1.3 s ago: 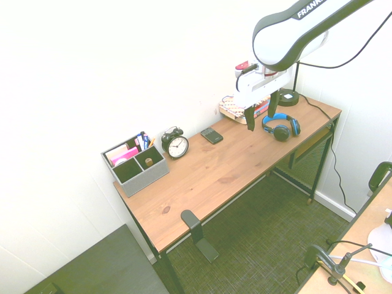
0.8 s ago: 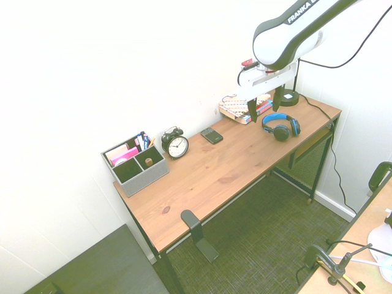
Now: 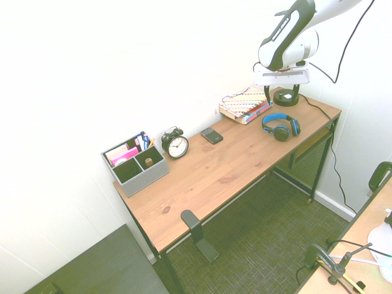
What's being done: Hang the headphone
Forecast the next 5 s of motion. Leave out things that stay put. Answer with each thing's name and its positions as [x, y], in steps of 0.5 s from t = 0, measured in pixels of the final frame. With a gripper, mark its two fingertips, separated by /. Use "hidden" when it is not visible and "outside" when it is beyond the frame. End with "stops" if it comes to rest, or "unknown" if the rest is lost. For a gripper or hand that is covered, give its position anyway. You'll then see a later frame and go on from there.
blue and black headphones: [281, 127] [281, 127] [281, 127] [280, 126] [284, 122] [288, 114] [272, 113] [245, 147] [234, 187] [232, 226] [231, 246]
robot gripper: [269, 104]/[293, 103] [263, 113]/[284, 114] [260, 117]/[278, 118] [261, 119]/[273, 119] [265, 118]/[270, 118] [268, 112]/[271, 112] [249, 116]/[252, 116] [218, 155]/[221, 154] [207, 196]/[210, 195] [206, 232]/[210, 230] [205, 250]/[208, 248]

